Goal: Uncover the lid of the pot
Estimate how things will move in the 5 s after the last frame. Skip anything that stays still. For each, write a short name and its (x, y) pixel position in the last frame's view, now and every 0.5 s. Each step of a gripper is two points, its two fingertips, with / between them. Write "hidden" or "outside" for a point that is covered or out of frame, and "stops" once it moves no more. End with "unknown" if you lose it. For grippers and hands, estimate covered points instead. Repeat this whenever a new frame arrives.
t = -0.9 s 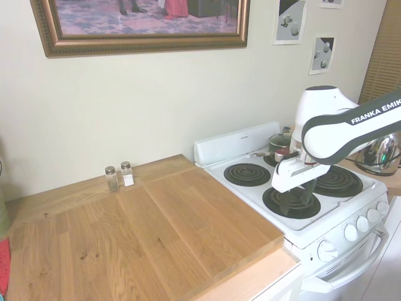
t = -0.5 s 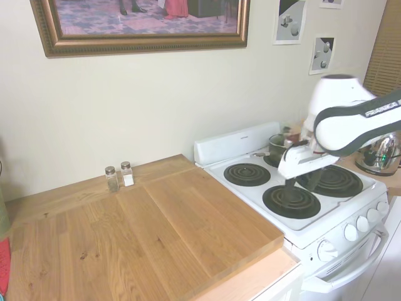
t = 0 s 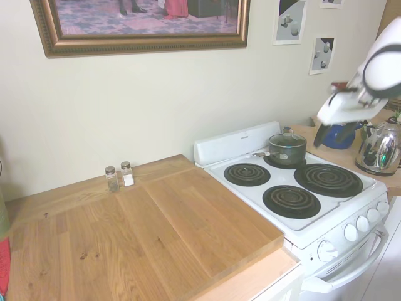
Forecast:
glass pot lid: (288, 139) (288, 139) (288, 139) (288, 139) (288, 139) (288, 139) (287, 138) (280, 133) (266, 140) (233, 176) (212, 201)
robot gripper: (316, 147)/(337, 144) (304, 114)/(322, 112) (285, 126)/(300, 123) (283, 130)/(296, 128) (285, 131)/(293, 129) (287, 132)/(292, 131) (286, 133)/(290, 132) (278, 127)/(281, 125) (263, 132)/(266, 130) (232, 168)/(236, 166) (214, 194)/(217, 192)

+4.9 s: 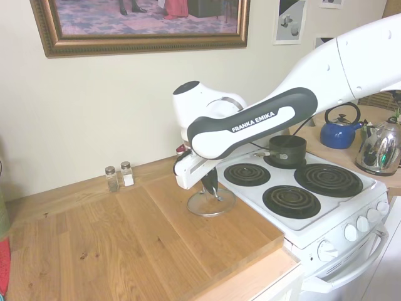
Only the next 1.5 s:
robot gripper: (212, 194)/(216, 192) (220, 195)/(224, 192) (219, 195)/(224, 191) (214, 197)/(226, 189)

